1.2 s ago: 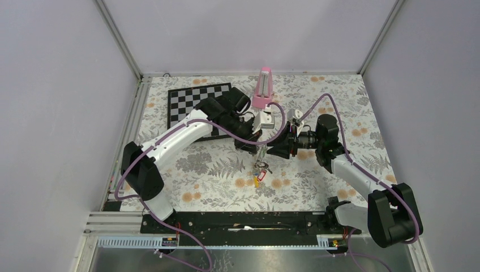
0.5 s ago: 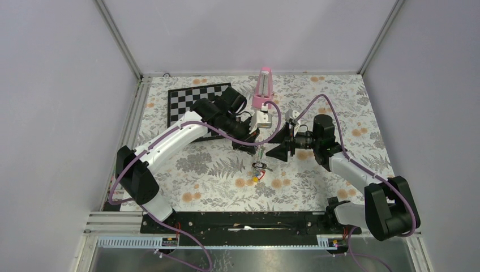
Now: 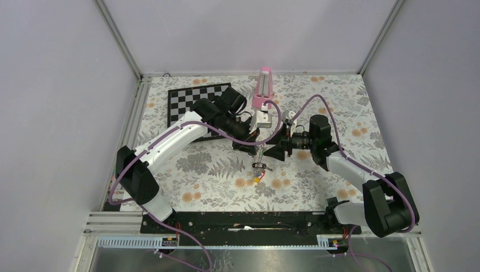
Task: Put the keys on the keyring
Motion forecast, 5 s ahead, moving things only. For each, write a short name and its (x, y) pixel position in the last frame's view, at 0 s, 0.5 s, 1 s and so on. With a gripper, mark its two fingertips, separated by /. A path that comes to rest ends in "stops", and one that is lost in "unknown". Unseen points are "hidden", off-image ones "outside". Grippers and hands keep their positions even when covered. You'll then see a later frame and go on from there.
large metal keyring with coloured key tags: (259, 159) (260, 159) (260, 160) (261, 167) (266, 168) (272, 165) stops
key with black tag: (261, 165) (260, 165) (259, 165) hidden hidden hidden hidden hidden (301, 157) stops
robot's left gripper: (256, 153)/(256, 154) (256, 153)/(256, 154) (259, 152)/(259, 153) (274, 158)/(274, 158) (290, 161)/(290, 162) (298, 160)/(300, 160) (302, 162)/(314, 162) (286, 157)/(297, 165) (260, 142)/(271, 154) (251, 139)/(262, 153) (231, 116)/(246, 130)
robot's right gripper: (263, 153)/(265, 143) (264, 146)/(264, 146) (273, 148)/(273, 148) (296, 139)/(296, 139) (315, 139)/(315, 139) (319, 137)/(319, 137) (321, 137)/(321, 137) (320, 136)/(320, 136) (310, 137)/(312, 136) (307, 140)/(311, 138) (304, 139)/(319, 130)

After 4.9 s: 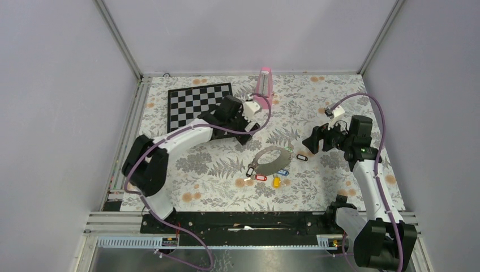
robot's left gripper: (237, 124)/(251, 138) (200, 105)/(219, 116) (176, 102)/(200, 109) (183, 110)/(205, 116) (180, 110)/(202, 115) stops
robot's right gripper: (303, 141)/(317, 134) (309, 129)/(328, 123) (311, 123)/(330, 118) (312, 124)/(332, 118) (312, 125)/(332, 119) (311, 127)/(331, 120) stops

